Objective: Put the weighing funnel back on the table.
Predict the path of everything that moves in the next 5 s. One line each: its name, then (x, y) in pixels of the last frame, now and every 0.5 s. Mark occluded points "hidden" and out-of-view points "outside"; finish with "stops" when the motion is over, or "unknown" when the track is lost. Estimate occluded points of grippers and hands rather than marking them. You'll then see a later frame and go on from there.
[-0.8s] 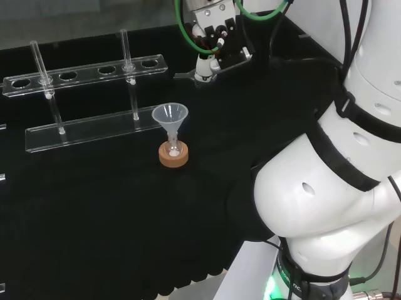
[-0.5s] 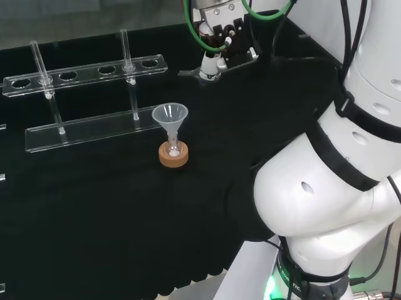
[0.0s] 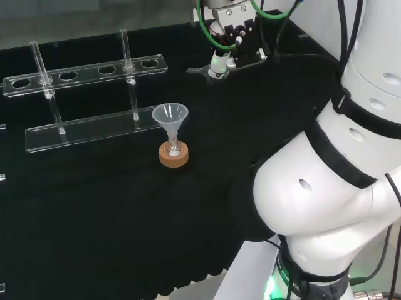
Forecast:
clear glass weighing funnel: (210, 73) (212, 70) (216, 73) (214, 80) (208, 89) (205, 96) (203, 103) (201, 107) (200, 108) stops
robot's hand: (221, 74) (223, 72) (226, 74) (223, 81) (217, 89) (212, 98) (210, 103) (211, 107) (210, 109) stops

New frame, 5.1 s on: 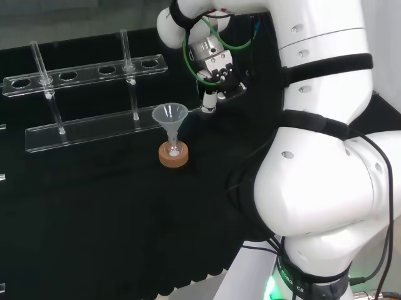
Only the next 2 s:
robot's hand: (210, 110) (210, 110) (208, 107) (212, 104) (209, 94)

